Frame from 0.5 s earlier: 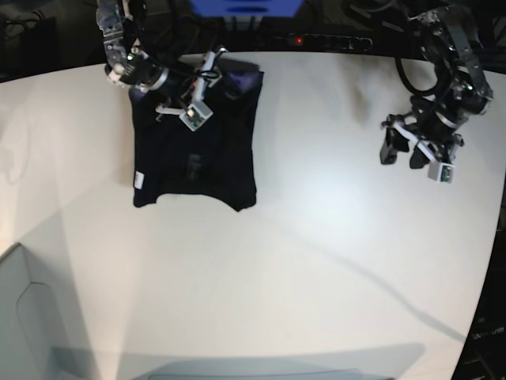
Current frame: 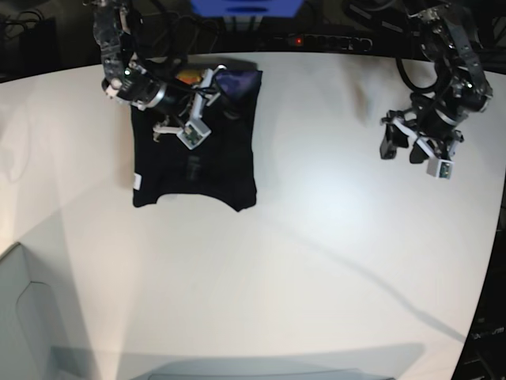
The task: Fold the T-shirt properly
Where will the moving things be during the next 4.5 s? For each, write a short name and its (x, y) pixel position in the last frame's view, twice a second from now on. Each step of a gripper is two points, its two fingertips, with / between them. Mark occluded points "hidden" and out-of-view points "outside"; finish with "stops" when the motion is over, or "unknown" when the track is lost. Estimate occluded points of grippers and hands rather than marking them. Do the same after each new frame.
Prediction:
robot's left gripper: (411, 163)/(386, 158) (411, 160)/(386, 156) (410, 161)/(385, 156) (410, 163)/(385, 159) (409, 159)/(384, 155) (431, 150)/(407, 150) (491, 75)/(491, 75) outside outside (329, 15)/(329, 15)
robot's right gripper: (238, 113)/(221, 130) (269, 96)/(255, 114) (239, 125)/(221, 144) (162, 114)/(161, 115) (150, 131)/(149, 132) (120, 138)/(119, 139) (30, 74)/(29, 74) (89, 11)/(88, 11) (154, 11)/(153, 11) (142, 27)/(142, 27)

